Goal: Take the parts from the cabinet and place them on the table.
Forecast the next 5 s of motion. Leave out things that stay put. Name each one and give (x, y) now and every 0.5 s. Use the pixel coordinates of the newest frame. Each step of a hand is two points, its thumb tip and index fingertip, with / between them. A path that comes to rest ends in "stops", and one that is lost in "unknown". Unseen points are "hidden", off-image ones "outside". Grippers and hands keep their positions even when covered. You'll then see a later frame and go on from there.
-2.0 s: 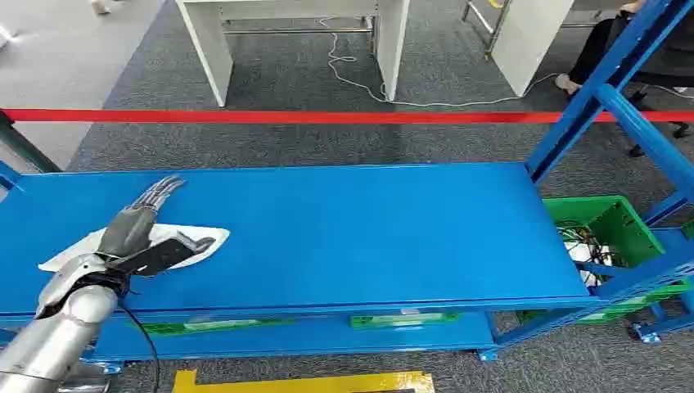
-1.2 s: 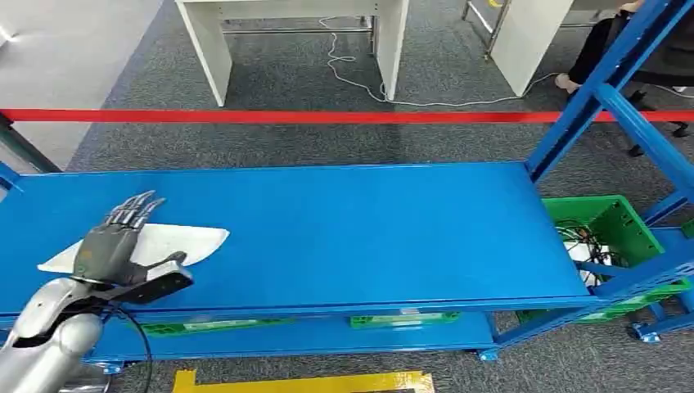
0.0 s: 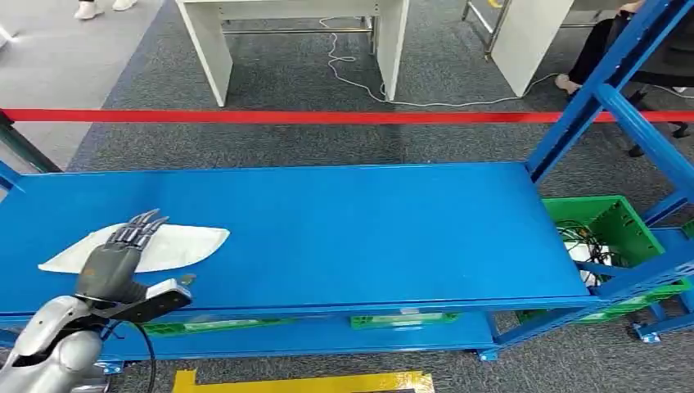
white curved plastic cover: (137, 248) (137, 248) (127, 242) (117, 236) (89, 226) (50, 214) (36, 215) (58, 238) (59, 259) (50, 268) (42, 268)
left robot hand: (193, 278)/(168, 217) (183, 286)/(173, 224) (169, 269)/(164, 230) (154, 252)/(154, 235) (113, 246)/(116, 237) (54, 248)/(60, 235) (27, 258)/(33, 242) (48, 280)/(50, 262) (52, 296)/(50, 277) (38, 305)/(37, 286) (29, 307)/(29, 287)

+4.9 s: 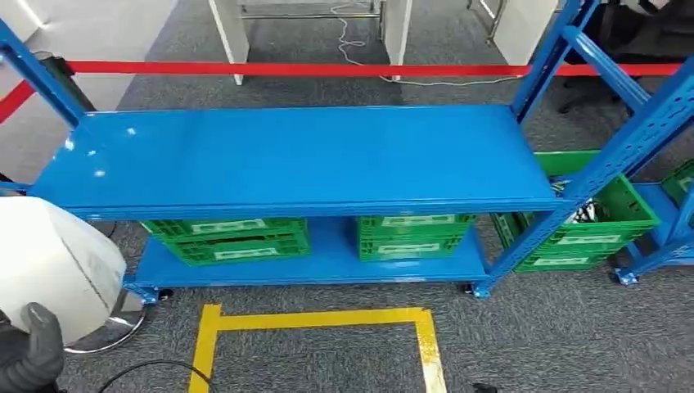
white curved plastic cover: (43, 268) (36, 268) (32, 268) (29, 268) (26, 268) (26, 268) (29, 268) (31, 268) (29, 268) stops
left robot hand: (30, 306)/(30, 287) (24, 309)/(25, 289) (20, 311)/(21, 290) (16, 311)/(18, 290) (13, 311)/(15, 290) (15, 311)/(17, 290) (21, 312)/(21, 291) (26, 313)/(25, 292) (21, 310)/(21, 290) (17, 308)/(18, 288) (12, 305)/(14, 286)

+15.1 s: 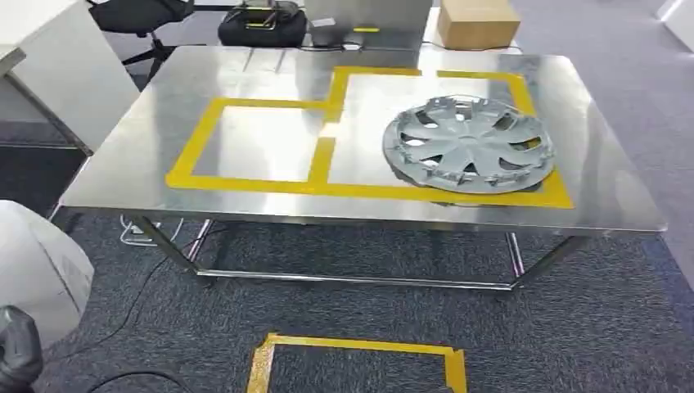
white curved plastic cover: (14, 274) (8, 278) (25, 258) (47, 224) (55, 199) (56, 203) (56, 200) (56, 195) (61, 194) (70, 192) (93, 174)
left robot hand: (9, 309)/(10, 290) (1, 313)/(3, 293) (26, 296)/(25, 280) (54, 266)/(52, 256) (61, 237)/(60, 226) (62, 243)/(63, 233) (61, 239)/(62, 230) (62, 234)/(62, 225) (66, 234)/(67, 225) (76, 231)/(80, 221) (109, 207)/(115, 198)

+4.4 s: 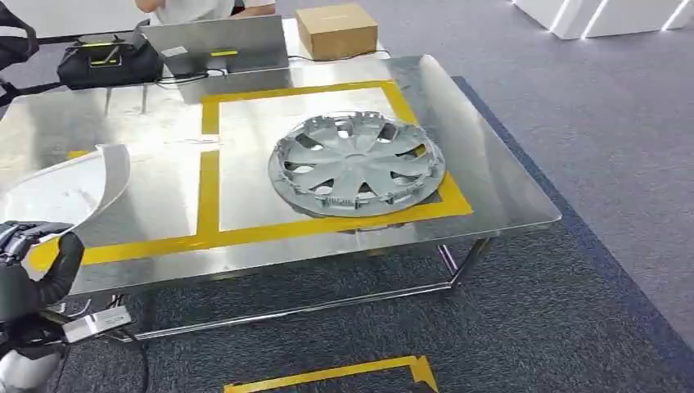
white curved plastic cover: (65, 195) (88, 178) (112, 160) (134, 156) (143, 168) (144, 195) (120, 218) (144, 187) (139, 183) (155, 157) (150, 142)
left robot hand: (69, 236)/(73, 226) (103, 212)/(108, 202) (136, 188)/(143, 179) (166, 178)/(173, 170) (174, 187)/(183, 172) (187, 198)/(203, 154) (205, 201)/(192, 147) (186, 196)/(151, 141) (101, 224)/(64, 169) (54, 271)/(25, 240) (26, 300)/(2, 282)

